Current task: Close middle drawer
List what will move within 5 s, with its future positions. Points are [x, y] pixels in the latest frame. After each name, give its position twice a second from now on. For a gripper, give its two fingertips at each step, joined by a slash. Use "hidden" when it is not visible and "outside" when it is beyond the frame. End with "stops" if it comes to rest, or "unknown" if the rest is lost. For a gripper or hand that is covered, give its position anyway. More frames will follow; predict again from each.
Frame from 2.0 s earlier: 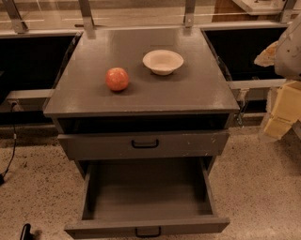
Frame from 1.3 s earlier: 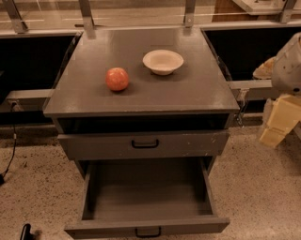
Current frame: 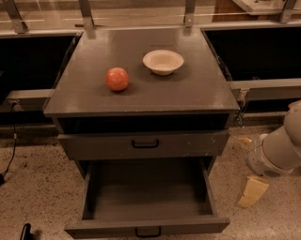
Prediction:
grey drawer with black handle: [147, 194] [147, 194] [147, 194] [147, 194] [147, 194] [147, 193] [147, 192] [146, 183] [146, 175] stops
robot gripper: [239, 140]/[241, 205] [231, 147]/[234, 210] [203, 168]/[210, 225] [194, 181]/[201, 232] [189, 189]/[196, 232] [184, 191]/[190, 227] [180, 185]/[187, 224] [175, 181]/[180, 214] [170, 174]/[174, 205] [174, 184]/[178, 211] [179, 199]/[181, 214]

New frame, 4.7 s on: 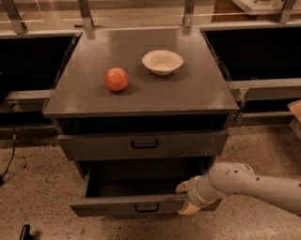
grey drawer with black handle: [146, 175] [146, 175] [146, 175] [146, 174] [146, 172] [146, 171] [146, 171] [146, 168] [146, 160] stops
robot gripper: [176, 190]/[179, 213] [181, 204]/[182, 215] [180, 208]/[181, 216] [177, 209]/[177, 216] [175, 210]/[175, 216] [175, 208]/[176, 221] [175, 205]/[177, 226] [176, 201]/[178, 232] [178, 190]/[182, 237] [174, 199]/[176, 228] [171, 206]/[171, 213]

